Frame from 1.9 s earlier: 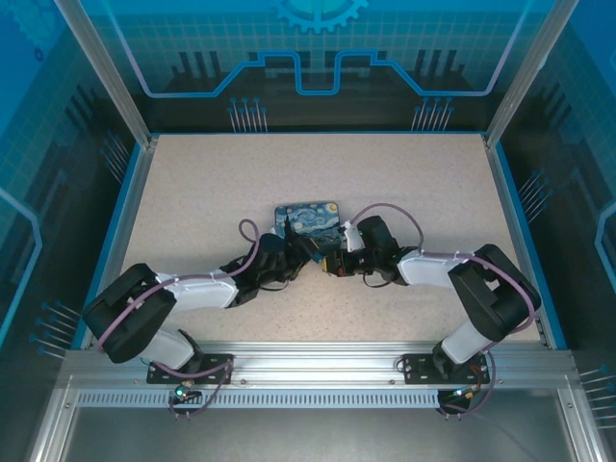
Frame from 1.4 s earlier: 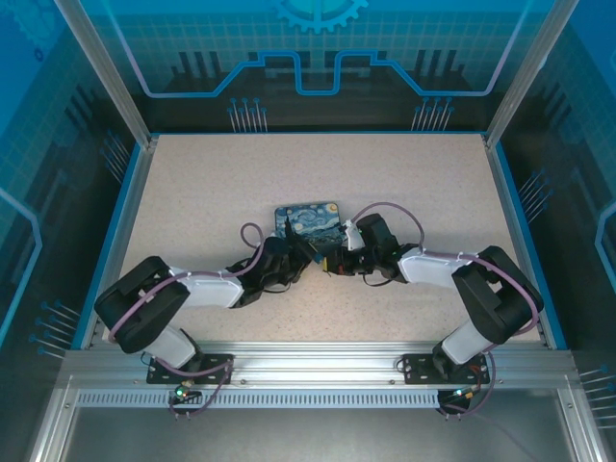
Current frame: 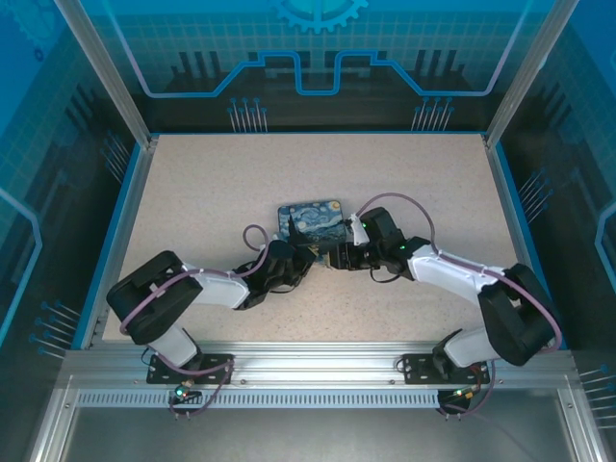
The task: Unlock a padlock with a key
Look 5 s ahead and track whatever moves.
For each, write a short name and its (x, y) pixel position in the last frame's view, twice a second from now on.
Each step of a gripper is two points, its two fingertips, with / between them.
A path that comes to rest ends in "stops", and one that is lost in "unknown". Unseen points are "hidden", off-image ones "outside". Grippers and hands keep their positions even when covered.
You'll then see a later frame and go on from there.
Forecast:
blue Starry Night tin box: (312, 227) (309, 225) (309, 224) (309, 224) (309, 224) (307, 222) (307, 222) (309, 224) (308, 225) (300, 225) (295, 223)
small blue padlock: (317, 255) (312, 252) hidden hidden hidden hidden (311, 248) (313, 250) (312, 253) (299, 254) hidden
small metal keys on a ring: (324, 263) (317, 261) hidden hidden hidden hidden hidden (317, 260) (316, 262) (305, 263) hidden
robot's left gripper: (311, 251)/(312, 250) (304, 245)/(304, 244) (306, 243)/(306, 242) (306, 243)/(307, 242) (306, 245)/(306, 243) (305, 245)/(305, 243) (304, 243)/(305, 243) (305, 243)/(306, 242) (308, 246)/(308, 246) (288, 248)/(289, 247) (280, 246)/(284, 244)
robot's right gripper: (332, 256)/(342, 256) (323, 271)/(334, 258) (321, 263)/(330, 249) (320, 259)/(327, 248) (318, 254)/(320, 250) (319, 253)/(319, 253) (318, 252)/(318, 252) (336, 243)/(349, 238) (330, 247)/(341, 249) (332, 242)/(345, 243) (335, 246)/(349, 246)

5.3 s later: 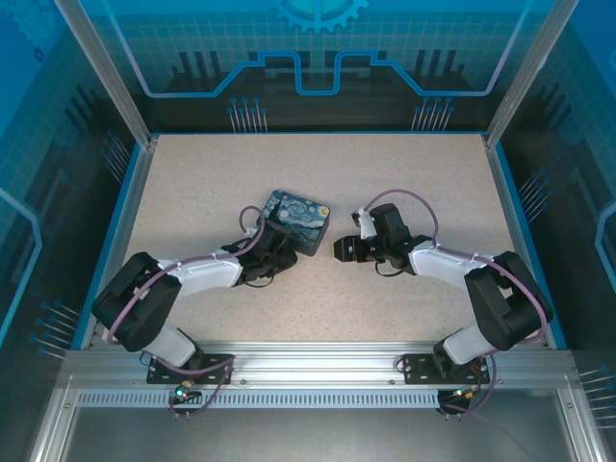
small blue padlock: hidden hidden (289, 248) (295, 246) (303, 244) stops
robot's left gripper: (276, 256)/(287, 251) (240, 229)/(262, 213) (250, 210)/(270, 196) (264, 214)/(283, 203) (253, 202)/(272, 190) (272, 197)/(288, 186) (279, 187)/(295, 177) (281, 190)/(297, 180) (282, 195)/(298, 184) stops
robot's right gripper: (337, 247)/(351, 247) (327, 240)/(349, 241) (310, 214)/(333, 220) (310, 194)/(332, 198) (345, 193)/(365, 196) (311, 247)/(322, 251) (303, 248)/(310, 253) (303, 245)/(309, 250) (305, 245)/(312, 249) (305, 243)/(311, 247) (305, 242)/(309, 244)

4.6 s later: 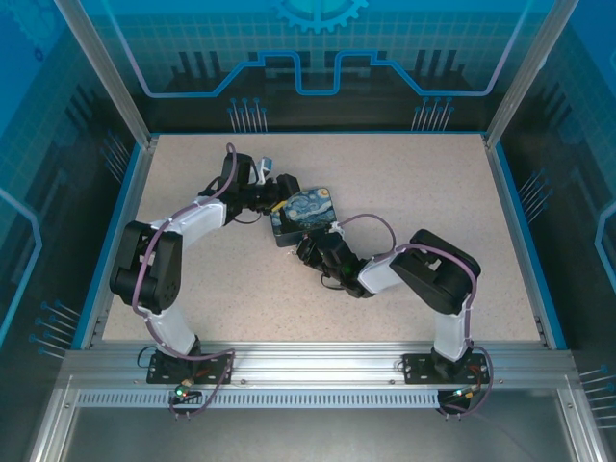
small blue padlock: (304, 244) (305, 244) (311, 244) (319, 240) (319, 240) (321, 239) (330, 234) (342, 232) (344, 254) (345, 268) (346, 269)
small metal keys on a ring: (294, 252) (294, 251) (301, 251) (309, 247) (309, 247) (311, 246) (321, 241) (338, 239) (342, 263) (346, 278) (349, 279)
robot's left gripper: (283, 196)/(299, 186) (283, 196)/(299, 186) (282, 203)/(298, 193) (283, 210)/(300, 202) (293, 206)/(310, 199) (304, 212)/(321, 206) (304, 212)/(320, 207) (297, 211)/(315, 204) (248, 179)/(269, 168) (231, 201)/(253, 188) (227, 205)/(250, 192)
robot's right gripper: (304, 243)/(310, 246) (306, 242)/(309, 243) (315, 242)/(315, 243) (324, 236)/(324, 236) (324, 238)/(324, 238) (326, 237)/(326, 237) (333, 229)/(333, 229) (351, 224)/(352, 224) (358, 243)/(358, 243) (352, 271)/(352, 271) (349, 263)/(359, 266)

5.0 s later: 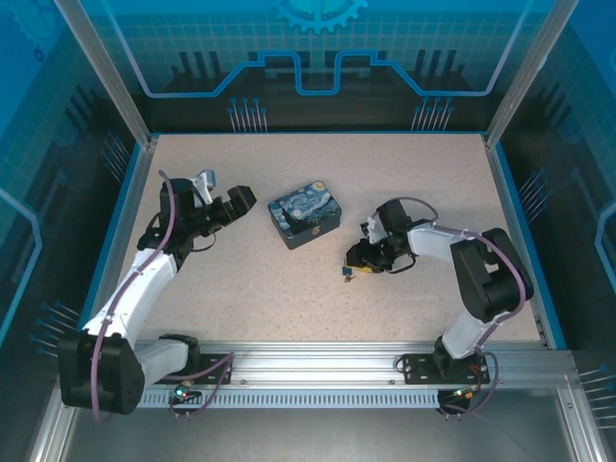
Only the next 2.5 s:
robot's left gripper: (227, 205)/(250, 192) (191, 195)/(220, 183) (183, 223)/(217, 216) (198, 219)/(230, 217) (206, 217)/(237, 219) (199, 213)/(231, 213)
robot's right gripper: (349, 263)/(359, 266) (381, 217)/(408, 222) (419, 225)/(452, 234) (411, 218)/(444, 220) (405, 216)/(437, 216) (403, 215)/(436, 214)

